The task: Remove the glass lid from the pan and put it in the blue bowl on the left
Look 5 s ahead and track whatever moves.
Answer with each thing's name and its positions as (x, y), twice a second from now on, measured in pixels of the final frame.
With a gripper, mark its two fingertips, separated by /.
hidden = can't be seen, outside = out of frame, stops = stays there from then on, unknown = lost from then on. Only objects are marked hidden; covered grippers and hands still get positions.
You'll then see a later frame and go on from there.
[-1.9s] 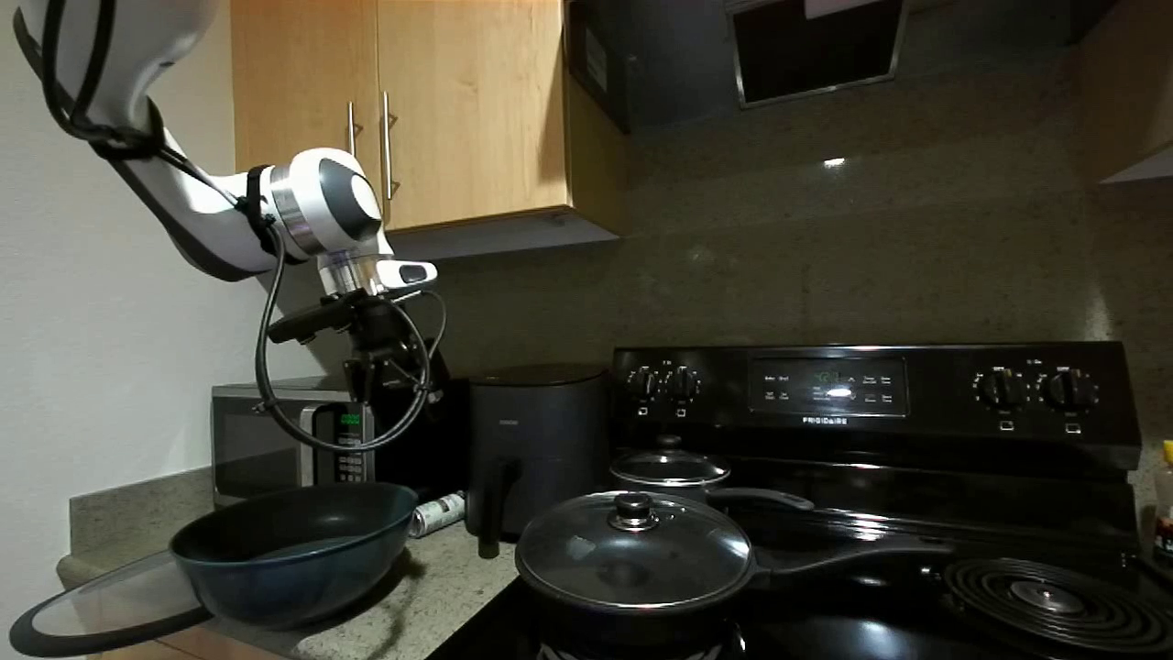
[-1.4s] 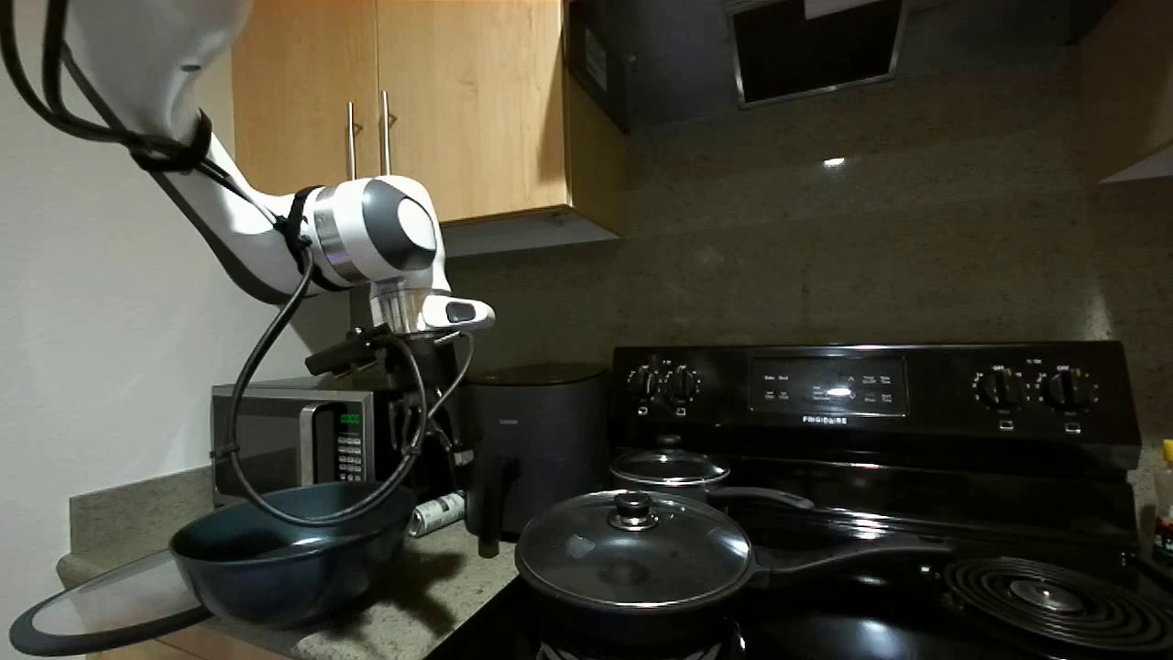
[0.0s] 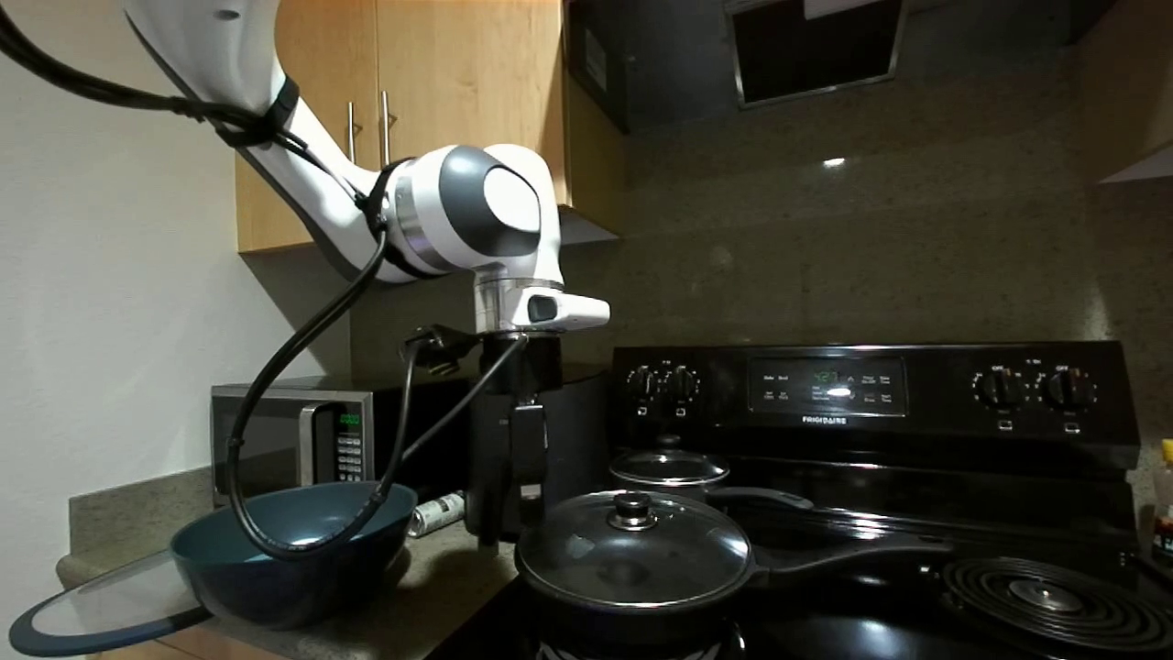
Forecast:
black robot gripper: (486, 546)/(533, 530) (518, 533)/(567, 519) (550, 519)/(600, 509) (579, 505)/(631, 498) (589, 498)/(643, 493) (588, 506)/(641, 501) (590, 518)/(645, 513) (595, 526)/(651, 520) (599, 525)/(654, 519) (603, 524)/(656, 517) (617, 514)/(648, 510)

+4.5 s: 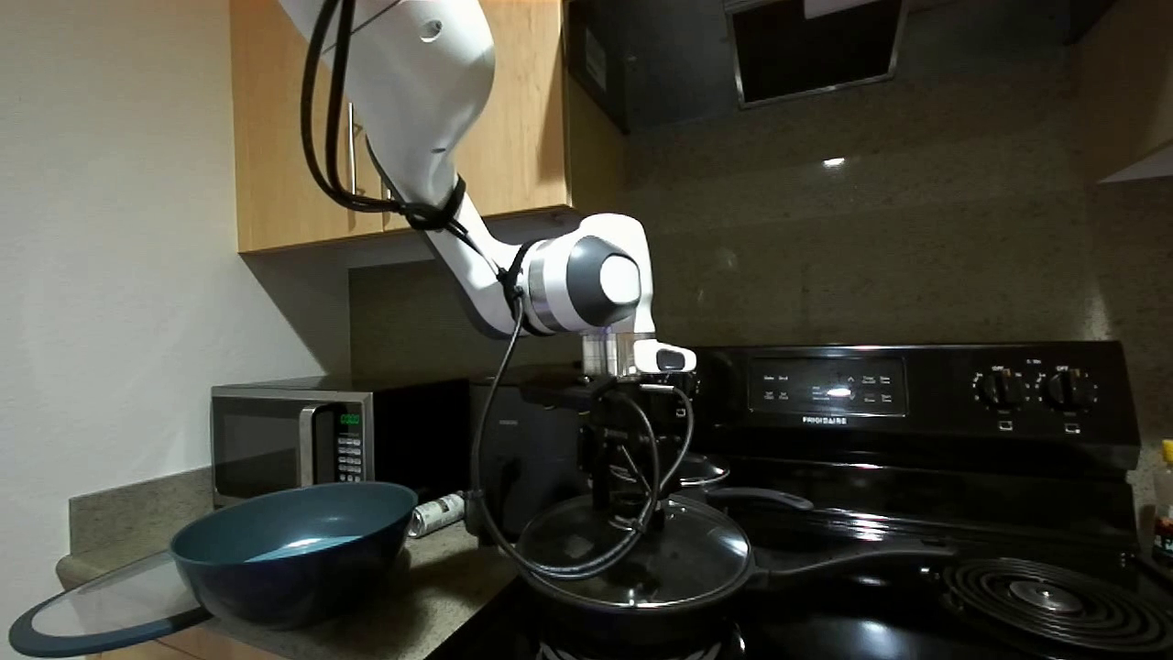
glass lid with black knob: (634, 548) (636, 548) (640, 547) (635, 550) (623, 521) (597, 487) (559, 481) (522, 475) (493, 466) (455, 449) (406, 447)
black robot gripper: (603, 524)/(656, 517) (618, 514)/(647, 509) (627, 509)/(651, 505) (624, 508)/(648, 504) (611, 479)/(637, 476) (587, 445)/(613, 441) (545, 441)/(569, 436) (503, 438)/(526, 431) (473, 430)/(495, 423) (435, 415)/(457, 407) (388, 415)/(408, 405)

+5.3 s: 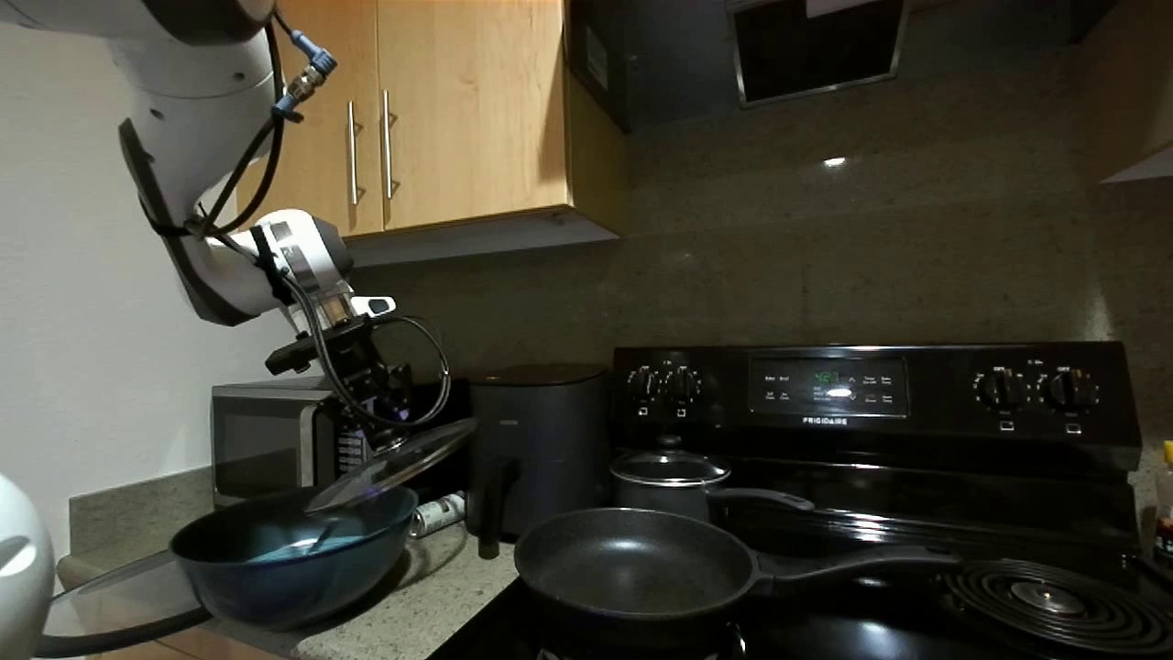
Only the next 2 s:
glass lid with black knob: (392, 466) (360, 488) (314, 515) (306, 526) (306, 526)
black robot gripper: (376, 434)/(396, 425) (342, 460)/(366, 451) (294, 494)/(326, 485) (292, 481)/(355, 467) (295, 477)/(361, 462)

